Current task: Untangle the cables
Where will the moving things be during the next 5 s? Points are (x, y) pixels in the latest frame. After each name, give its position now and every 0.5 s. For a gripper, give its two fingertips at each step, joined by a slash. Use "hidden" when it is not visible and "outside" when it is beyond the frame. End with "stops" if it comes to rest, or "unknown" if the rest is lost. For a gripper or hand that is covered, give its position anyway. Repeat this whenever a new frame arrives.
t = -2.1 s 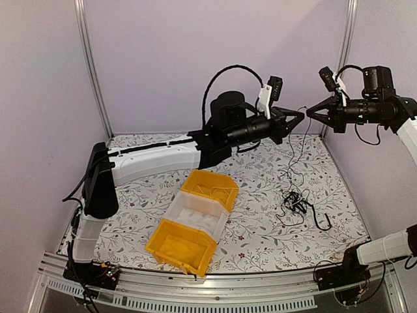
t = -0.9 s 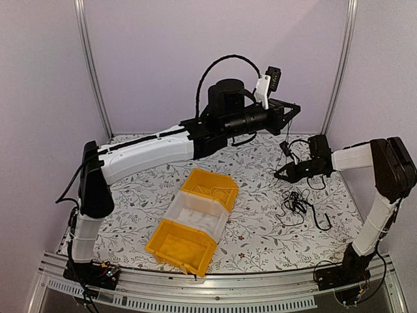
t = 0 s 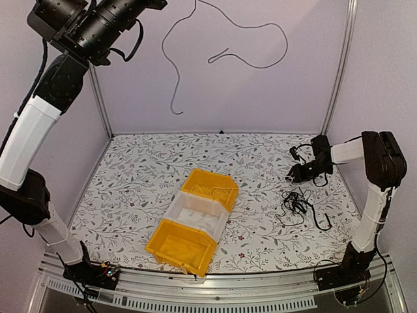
thin black cable: (223, 46) (206, 130) (201, 120) (185, 130) (195, 131) (201, 154) (202, 169) (200, 177) (197, 185) (197, 198) (199, 207)
robot's left gripper: outside (206, 42)/(206, 42) (196, 48)/(196, 49) (183, 47)/(183, 47) (187, 56)/(187, 56) (196, 88)/(196, 88) (198, 103)/(198, 103) (182, 89)/(182, 89) (194, 122)/(195, 122) (187, 158)/(187, 158) (192, 184)/(193, 184)
robot's right gripper: (288, 179)/(292, 179) (290, 168)/(297, 166) (288, 145)/(295, 141) (287, 147)/(295, 143) (285, 150)/(293, 145) (285, 155)/(293, 150) (284, 156)/(291, 151) (282, 157)/(290, 152) (280, 161)/(287, 156) (279, 162)/(286, 157) (278, 163)/(284, 158)

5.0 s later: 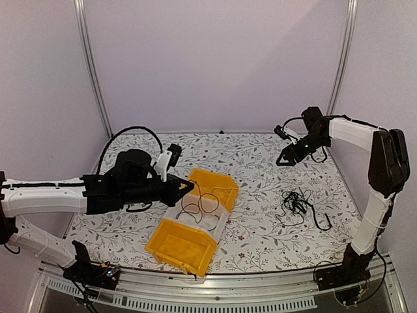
robot's left gripper: (192, 185)/(192, 185) (185, 199)/(185, 199) (203, 204)/(203, 204) (206, 215)/(206, 215) (199, 194)/(207, 202) (189, 185)/(199, 191) (179, 180)/(189, 184) (176, 177)/(186, 182) (192, 169)/(203, 174) (214, 158)/(225, 162) (214, 159)/(225, 163)
robot's right gripper: (278, 164)/(284, 159) (278, 165)/(285, 159) (279, 167)/(286, 161) (272, 168)/(276, 163) (245, 197)/(248, 190) (243, 190)/(243, 190) (225, 182)/(225, 182) (229, 193)/(231, 189) (254, 166)/(257, 160) (289, 164)/(292, 161) (290, 174)/(293, 171)

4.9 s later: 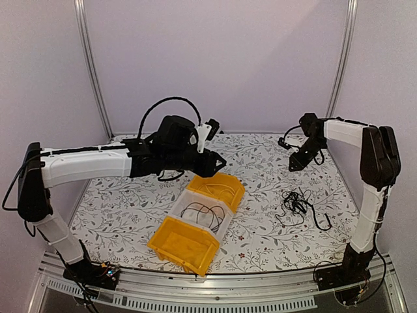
white cable: (291, 178) (291, 178) (293, 161) (295, 162) (302, 131) (284, 122) (255, 136) (231, 153) (219, 173) (214, 185) (212, 187)
robot's left gripper: (214, 159)/(225, 163) (218, 158)/(229, 163) (260, 145)/(273, 154) (302, 180)/(302, 180) (303, 174)/(303, 174) (276, 132)/(276, 133) (249, 149)/(249, 149) (225, 166)/(228, 167) (207, 165)/(214, 169) (181, 176)/(189, 180) (170, 171)/(179, 173)
robot's right gripper: (291, 170)/(294, 167) (291, 172)/(291, 172) (296, 143)/(296, 142) (298, 141)/(299, 141) (307, 112)/(307, 111) (302, 112)/(302, 111) (265, 124)/(265, 124) (240, 144)/(240, 143) (227, 160)/(227, 159) (220, 174)/(220, 174) (211, 178)/(211, 178)

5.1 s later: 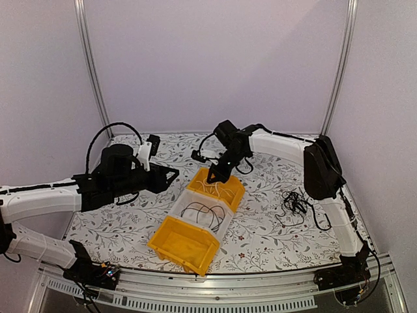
white cable: (278, 180) (278, 180) (278, 180) (278, 180) (278, 180) (273, 181) (271, 179) (274, 171) (277, 164) (274, 166) (272, 164)
robot's left gripper: (169, 170)/(178, 172) (169, 170)/(178, 172) (176, 170)/(185, 173) (190, 164)/(199, 166) (195, 167)/(205, 168) (199, 161)/(209, 162) (210, 161)/(221, 162) (229, 154)/(240, 158) (257, 138)/(268, 148) (255, 134)/(266, 148) (266, 141)/(266, 141)
robot's right gripper: (210, 181)/(210, 181) (210, 181)/(212, 175) (224, 161)/(226, 155) (284, 162)/(288, 158) (277, 176)/(283, 174) (271, 174)/(274, 174) (270, 172)/(270, 172) (277, 141)/(278, 141) (276, 150)/(276, 150) (273, 155)/(273, 154) (271, 154)/(271, 154)

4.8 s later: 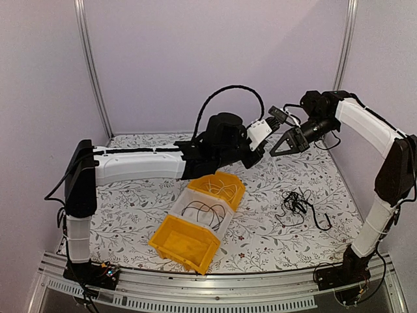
white cable: (273, 166) (269, 161) (263, 144) (256, 131) (258, 118) (245, 123) (240, 132) (239, 145) (233, 162) (228, 179) (225, 186)
robot's left gripper: (264, 139)/(267, 142) (266, 136)/(266, 136) (257, 124)/(258, 124) (251, 116)/(251, 116) (246, 111)/(246, 111) (231, 109)/(231, 109) (226, 122)/(226, 122) (228, 131)/(228, 131) (223, 149)/(223, 149) (217, 160)/(218, 160) (210, 174)/(210, 174)
robot's right gripper: (271, 155)/(271, 154) (267, 151)/(266, 150) (259, 156)/(260, 153) (260, 154)/(260, 148) (254, 159)/(254, 159) (277, 163)/(278, 163) (278, 166)/(282, 167) (280, 170)/(283, 170) stops

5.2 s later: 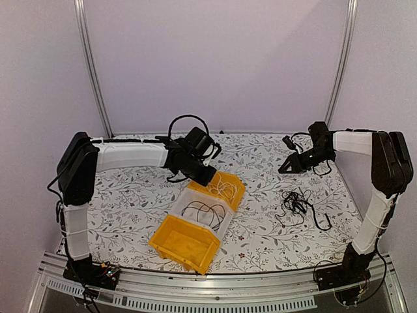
robot's left gripper: (208, 178)/(208, 178) (211, 178)/(212, 178) (209, 182)/(212, 183) (200, 167)/(209, 171) (207, 132)/(217, 135) (211, 140)/(221, 143) (210, 139)/(219, 142) (212, 140)/(222, 143) (213, 141)/(223, 144) (215, 143)/(225, 146) (225, 146)/(239, 152)
robot's right gripper: (280, 171)/(284, 171) (280, 173)/(284, 173) (278, 174)/(282, 173) (270, 167)/(273, 164) (306, 177)/(311, 173) (311, 192)/(315, 189) (308, 195)/(310, 194) (305, 191)/(309, 190) (302, 188)/(305, 187) (301, 192)/(305, 192) (312, 166)/(313, 166)

